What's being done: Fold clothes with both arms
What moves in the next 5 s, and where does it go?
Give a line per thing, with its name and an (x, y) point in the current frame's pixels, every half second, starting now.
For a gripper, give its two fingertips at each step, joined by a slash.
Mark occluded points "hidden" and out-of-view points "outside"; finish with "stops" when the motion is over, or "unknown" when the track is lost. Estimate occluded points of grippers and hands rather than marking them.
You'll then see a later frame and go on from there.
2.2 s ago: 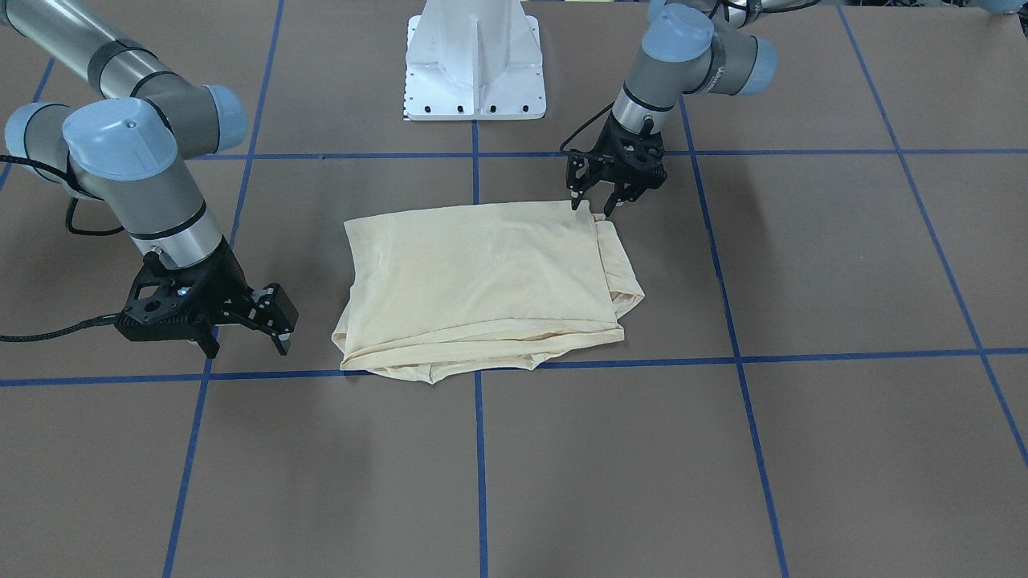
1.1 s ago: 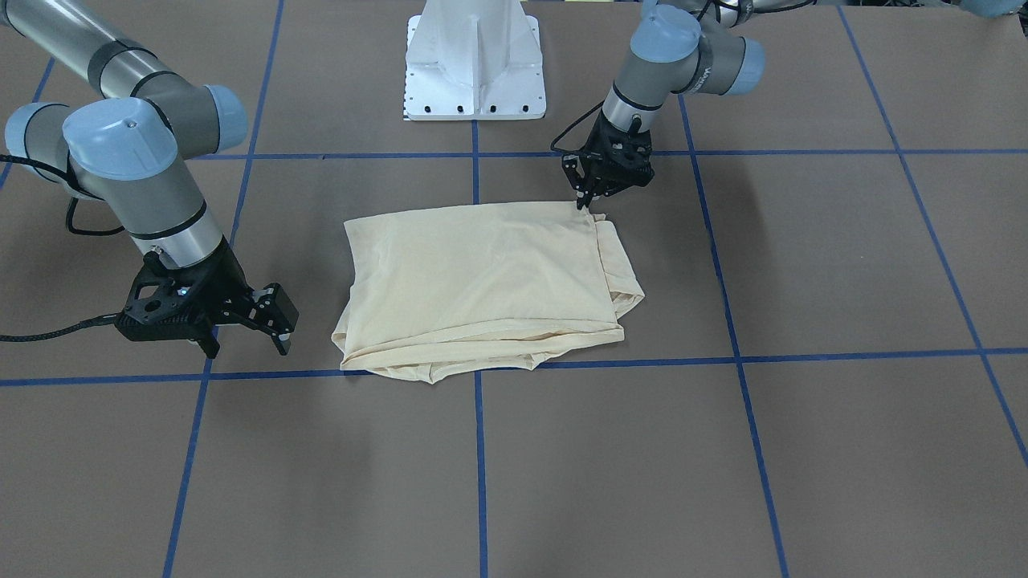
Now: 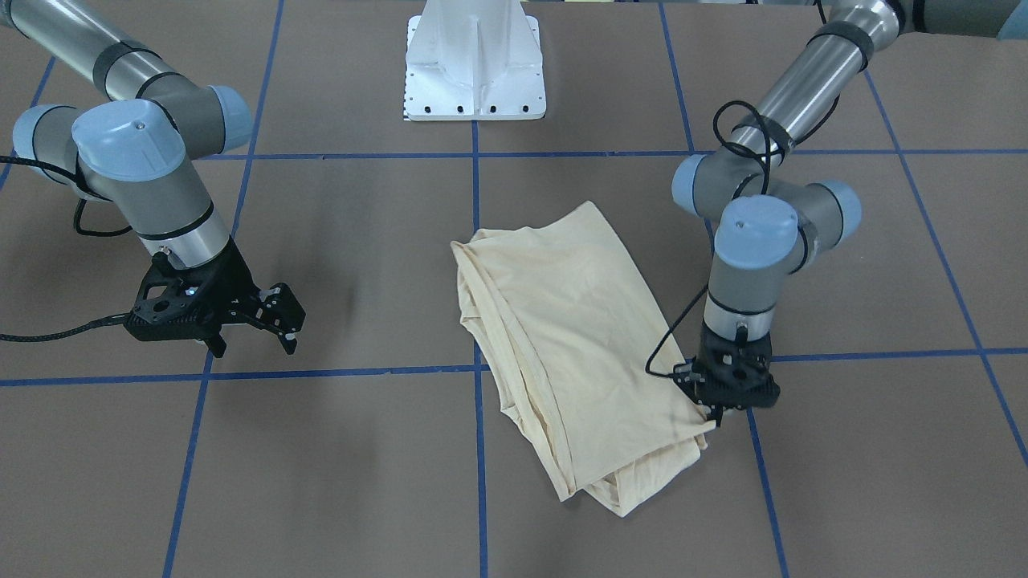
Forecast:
cream folded shirt: (578, 353) (589, 366) (600, 378) (610, 390) (610, 390) (610, 390) (610, 390) (599, 383) (552, 350) (520, 329) (520, 329)
robot's left gripper: (719, 457)/(718, 457) (758, 492)/(719, 482) (785, 472)/(714, 453) (779, 467)/(709, 448) (774, 465)/(705, 446) (777, 462)/(708, 443) (777, 462)/(708, 443) (777, 462)/(708, 443) stops
robot's right gripper: (291, 350)/(226, 353) (322, 346)/(259, 347) (451, 337)/(393, 327) (513, 328)/(471, 317) (504, 320)/(486, 316) (506, 320)/(490, 317) (507, 322)/(495, 320) (495, 318)/(494, 318) (431, 267)/(429, 267) (423, 253)/(412, 251) (463, 276)/(411, 269)

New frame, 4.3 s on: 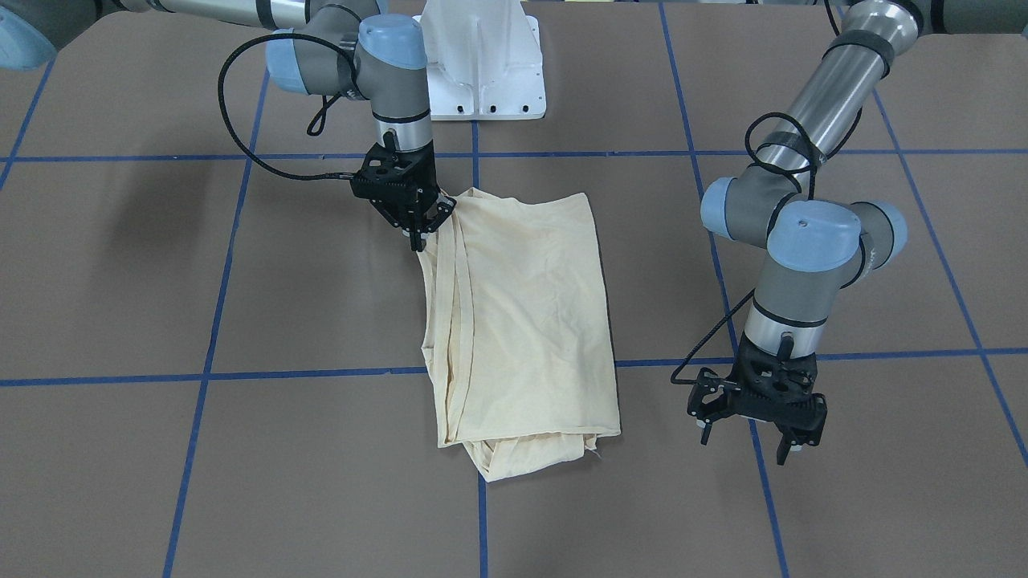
robot's right gripper: (420, 251)/(418, 250) (446, 270)/(403, 265) (475, 279)/(419, 269) (470, 289)/(416, 279) (469, 287)/(416, 277) (454, 287)/(401, 277) (405, 274)/(348, 265) (446, 256)/(387, 252) (491, 239)/(447, 239) (471, 227)/(455, 228) (462, 217)/(455, 218)

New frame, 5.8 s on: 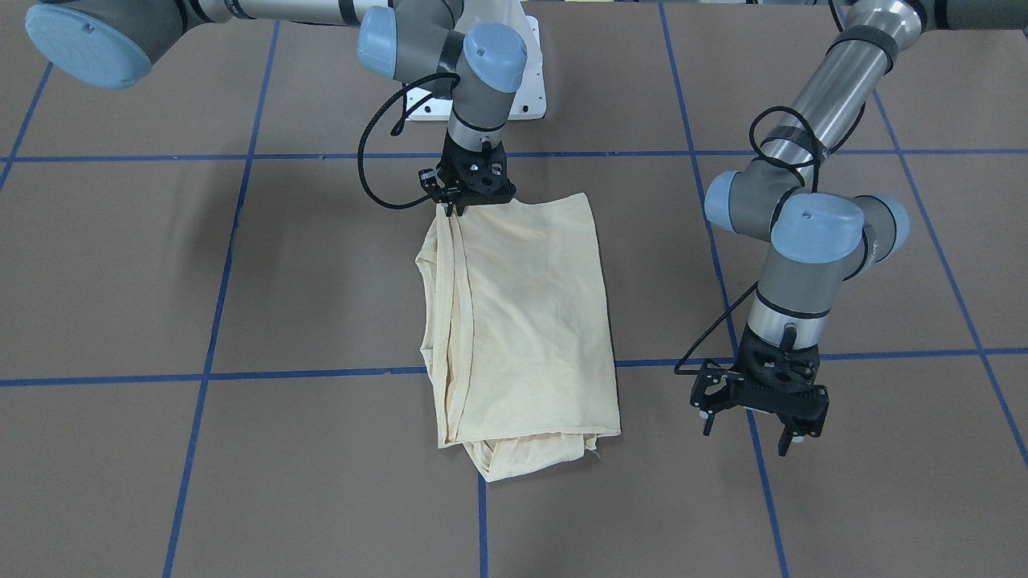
cream folded shirt: (520, 329) (511, 326) (503, 323) stops
robot's left gripper: (777, 451)/(709, 432) (777, 451)/(709, 432) (770, 447)/(703, 426) (769, 446)/(702, 425) (752, 430)/(686, 407) (737, 334)/(673, 313) (649, 230)/(595, 219) (589, 189)/(545, 187) (565, 182)/(540, 182) stops
robot's right gripper: (458, 213)/(448, 214) (445, 215)/(445, 215) (408, 216)/(408, 216) (389, 201)/(388, 201) (398, 221)/(364, 220) (326, 229)/(259, 236) (222, 240)/(156, 247) (198, 244)/(132, 248) stops

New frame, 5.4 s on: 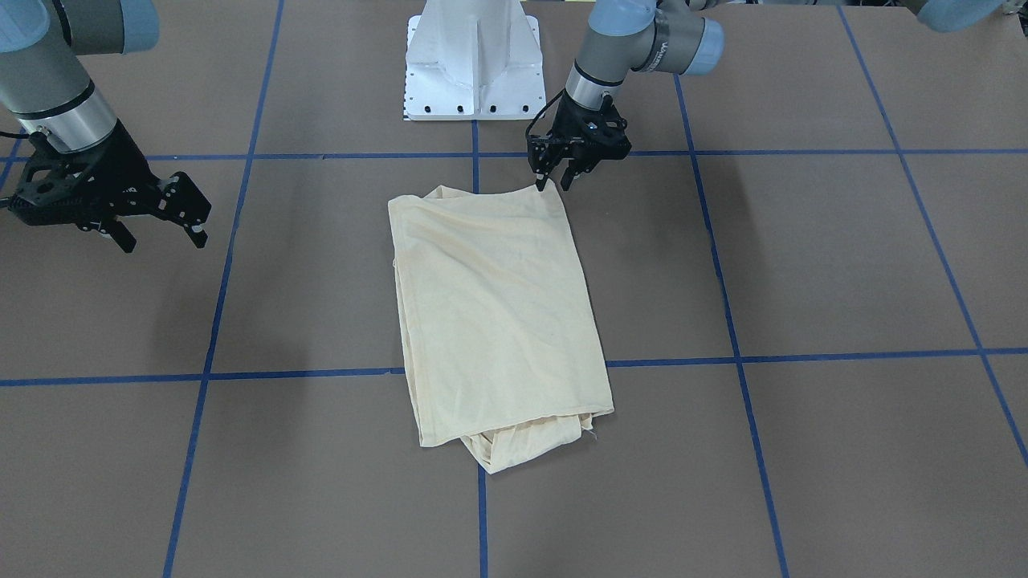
robot's right gripper: (201, 244)/(136, 249) (202, 244)/(136, 248) (214, 244)/(149, 247) (341, 236)/(289, 228) (431, 231)/(386, 216) (435, 233)/(401, 220) (434, 236)/(402, 222) (438, 242)/(414, 232) (439, 242)/(416, 232) (440, 237)/(428, 232) (429, 235)/(429, 235)

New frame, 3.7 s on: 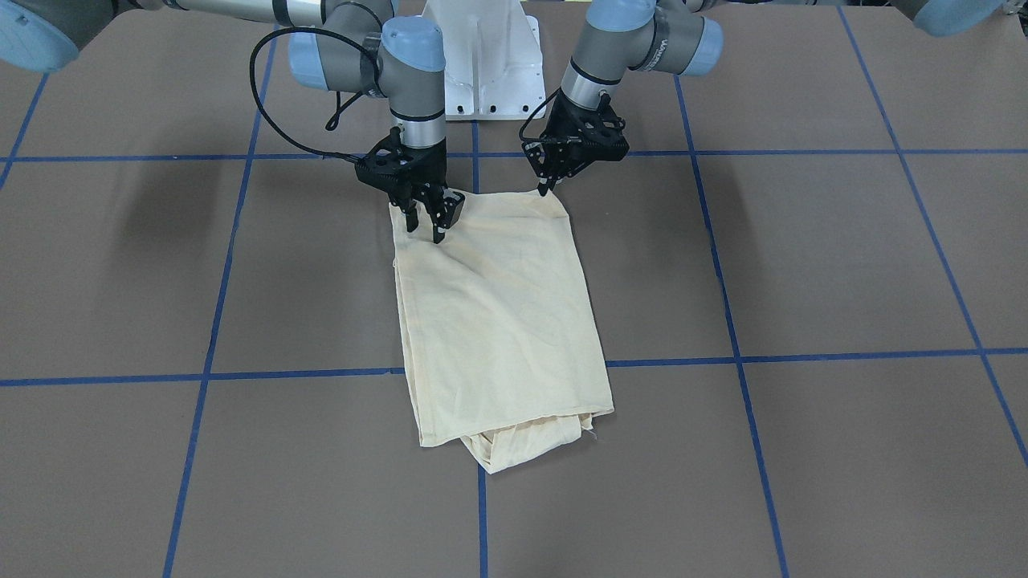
cream folded shirt: (496, 321) (496, 321) (496, 321) (496, 321) (496, 321) (496, 321) (497, 321) (498, 322) (499, 322) (491, 301) (476, 266)
robot's left gripper: (544, 195)/(543, 195) (544, 195)/(543, 195) (544, 195)/(543, 195) (545, 195)/(544, 195) (544, 195)/(543, 195) (544, 194)/(543, 194) (544, 194)/(543, 194) (543, 193)/(542, 193) (542, 191)/(541, 191) (540, 172)/(538, 172) (546, 121)/(544, 121)
robot's right gripper: (438, 242)/(414, 232) (442, 241)/(419, 231) (435, 235)/(432, 234) (423, 237)/(423, 236) (429, 248)/(391, 238) (427, 256)/(384, 243) (422, 261)/(388, 251) (420, 262)/(391, 253) (408, 260)/(406, 259) (411, 229)/(409, 228) (398, 164)/(395, 163)

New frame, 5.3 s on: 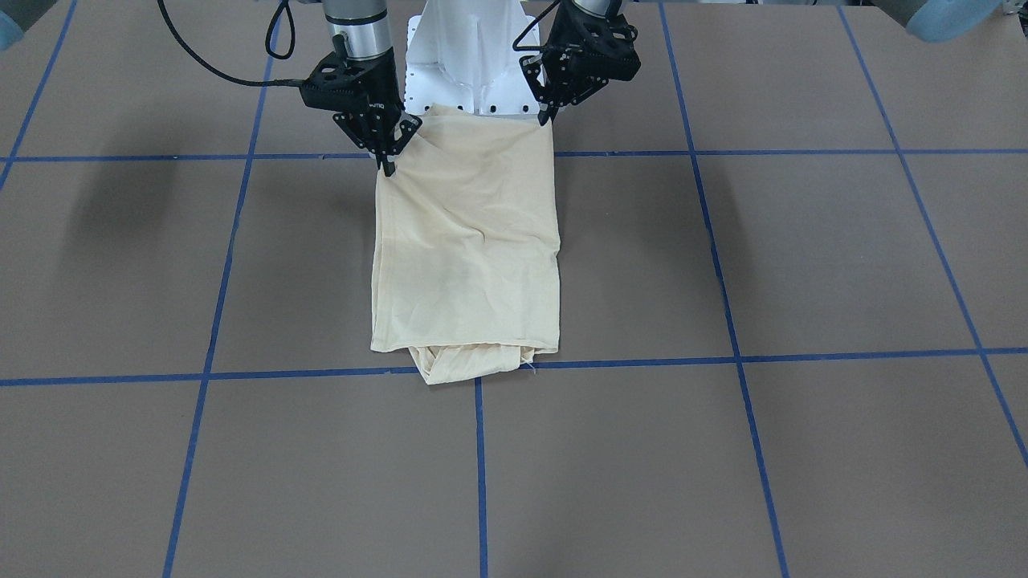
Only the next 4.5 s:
cream folded shirt: (467, 246) (467, 277) (466, 305) (467, 308) (469, 311) (469, 311) stops
robot's left gripper: (545, 125)/(544, 125) (558, 196)/(557, 196) (559, 275)/(558, 275) (564, 345)/(559, 345) (645, 372)/(594, 363) (720, 375)/(653, 354) (726, 374)/(659, 354) (728, 374)/(660, 354) stops
robot's right gripper: (390, 175)/(388, 174) (378, 221)/(376, 220) (384, 269)/(381, 269) (393, 320)/(387, 319) (439, 325)/(395, 314) (500, 283)/(448, 268) (488, 283)/(465, 274) (462, 305)/(458, 303) (432, 388)/(430, 387) (472, 419)/(419, 410)

